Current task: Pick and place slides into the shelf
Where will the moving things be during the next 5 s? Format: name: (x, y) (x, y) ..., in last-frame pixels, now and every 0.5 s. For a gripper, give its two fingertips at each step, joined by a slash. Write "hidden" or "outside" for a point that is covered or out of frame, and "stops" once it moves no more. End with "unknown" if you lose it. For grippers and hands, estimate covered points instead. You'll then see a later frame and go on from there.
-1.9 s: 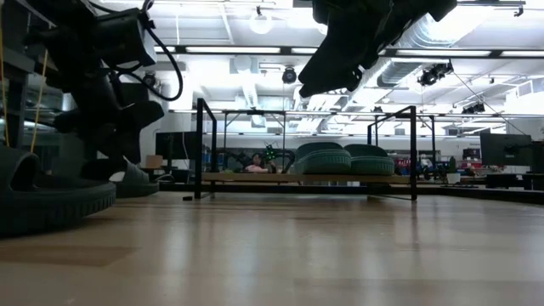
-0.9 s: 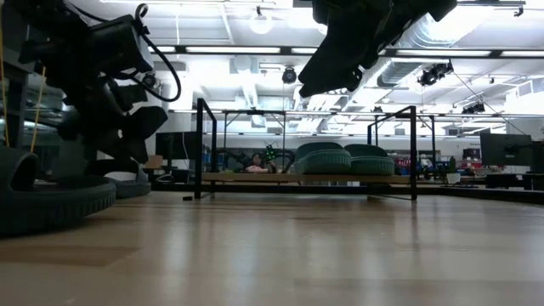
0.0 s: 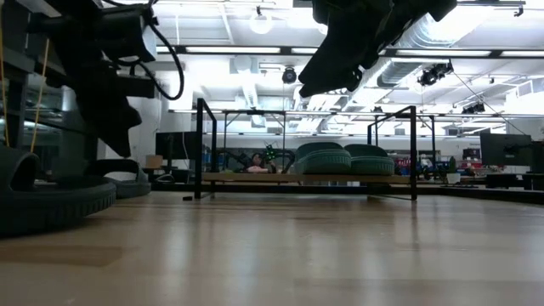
black slide sandal: (109, 179) (109, 179) (109, 179) (109, 179) (109, 179) (106, 179) (108, 177) (129, 148) (135, 122) (156, 80) (191, 86)
robot's left gripper: (122, 151)/(127, 158) (125, 148)/(130, 156) (129, 156)/(132, 167) (130, 157)/(132, 169) (124, 161)/(127, 172) (127, 167)/(127, 168) (126, 164)/(126, 164) (138, 131)/(138, 132) (145, 106)/(145, 106) (167, 67)/(167, 67) (203, 49)/(203, 49)

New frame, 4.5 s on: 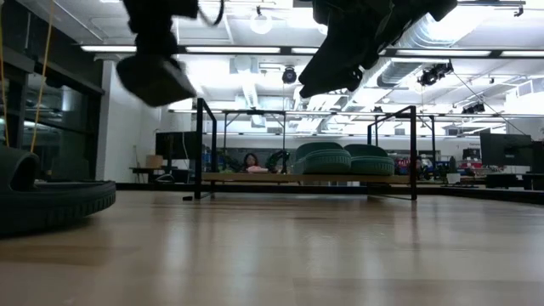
black slide sandal: (156, 80) (191, 86) (227, 93) (251, 105) (241, 135) (233, 145) (224, 156) stops
robot's left gripper: (167, 67)/(167, 67) (203, 49)/(203, 49) (235, 78)/(235, 78) (248, 93)/(248, 93) (242, 123)/(242, 123) (238, 127)/(238, 127) (227, 141)/(227, 141) (229, 148)/(230, 152) (232, 144)/(233, 155) (230, 141)/(231, 151) (234, 115)/(236, 124)
robot's right gripper: (301, 83)/(301, 95) (301, 82)/(301, 95) (301, 82)/(301, 95) (301, 83)/(301, 95) (303, 81)/(303, 94) (300, 86)/(299, 96) (296, 97)/(297, 103) (297, 97)/(297, 103) (300, 101)/(300, 107) (305, 108)/(305, 112) (308, 110)/(308, 115)

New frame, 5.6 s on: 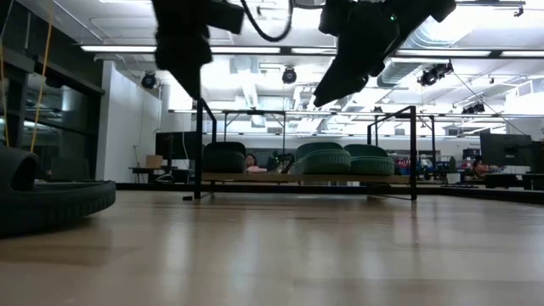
black slide sandal: (36, 194) (36, 194) (36, 194) (36, 194) (36, 194) (36, 194) (36, 194) (40, 193) (54, 184) (76, 138) (113, 77)
robot's left gripper: (196, 91)/(197, 100) (154, 69)/(156, 79) (102, 46)/(109, 48) (10, 58)/(27, 49) outside outside outside outside (35, 150)/(40, 144) (103, 93)/(104, 91) (152, 48)/(152, 48)
robot's right gripper: (315, 98)/(315, 105) (323, 81)/(319, 94) (328, 42)/(319, 62) (338, 32)/(326, 54) (339, 31)/(326, 53) (340, 34)/(328, 56) (342, 32)/(329, 54) (338, 36)/(327, 56) (338, 36)/(327, 57) (330, 29)/(322, 52) outside/(300, 21)

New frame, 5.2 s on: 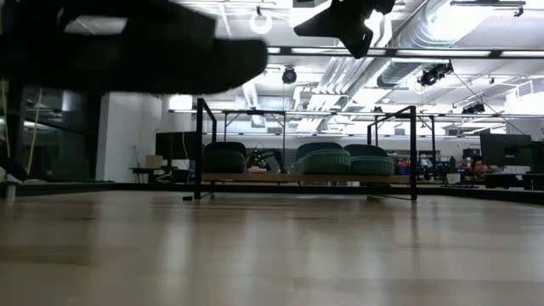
black slide sandal: (129, 54) (180, 15) (182, 17) (185, 24) (198, 54) (227, 81) (255, 81) (267, 123) (272, 130) (283, 128) (276, 100)
robot's left gripper: (186, 21)/(186, 20) outside outside outside outside outside outside outside (189, 2)/outside (191, 25)/(203, 24) (213, 29)/(216, 38)
robot's right gripper: outside/(297, 30) (292, 10)/(293, 38) (291, 14)/(291, 34) (291, 30)/(291, 31) (295, 64)/(295, 65) (308, 90)/(308, 90) (312, 65)/(312, 66) (301, 96)/(301, 96) (304, 105)/(304, 105) (307, 103)/(307, 103) (309, 90)/(309, 90)

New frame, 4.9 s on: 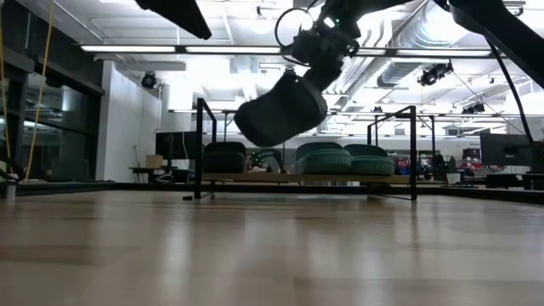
black slide sandal: (281, 110) (256, 60) (252, 59) (243, 42) (233, 37) (232, 42) (233, 40) (231, 22) (226, 3) (225, 3) (229, 9)
robot's left gripper: (206, 33)/(211, 40) (224, 25)/(219, 37) (212, 38)/(201, 52) (211, 34)/(188, 59) (211, 45)/(194, 66) (191, 51)/(171, 70) (175, 65)/(153, 85) (173, 12)/(157, 41) outside/(166, 30) (179, 1)/(172, 21) (187, 5)/(185, 11)
robot's right gripper: (311, 95)/(311, 95) (299, 62)/(299, 62) (299, 59)/(299, 59) (297, 46)/(296, 46) (294, 33)/(294, 33) (294, 35)/(294, 35) (293, 26)/(293, 26) (294, 22)/(294, 22) (292, 3)/(292, 3) (292, 4)/(292, 4) (293, 22)/(293, 24)

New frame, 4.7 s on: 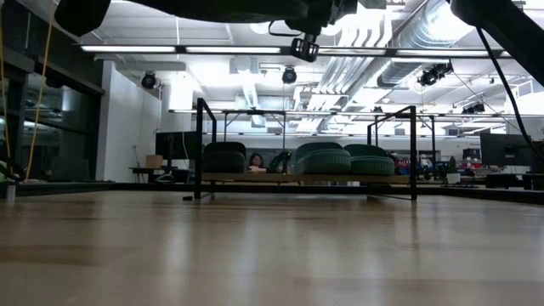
black slide sandal: (226, 4) (232, 11) (237, 37) (243, 66) (246, 92) (249, 115) (252, 138) (260, 140) (266, 148) (273, 155) (268, 142)
robot's left gripper: (182, 6)/(179, 14) (188, 5)/(186, 11) (190, 12)/(188, 17) (218, 53)/(218, 57) (228, 93)/(228, 97) (237, 114)/(237, 118) (242, 136)/(243, 140) (251, 132)/(252, 136) (253, 148)/(254, 152) (267, 146)/(271, 157) (261, 116)/(265, 135)
robot's right gripper: (293, 10)/(292, 11) (294, 30)/(293, 36) (300, 62)/(301, 76) (311, 77)/(314, 87) (320, 53)/(322, 62) (316, 40)/(318, 50) (314, 34)/(315, 45) (313, 27)/(313, 39) (312, 25)/(312, 37) stops

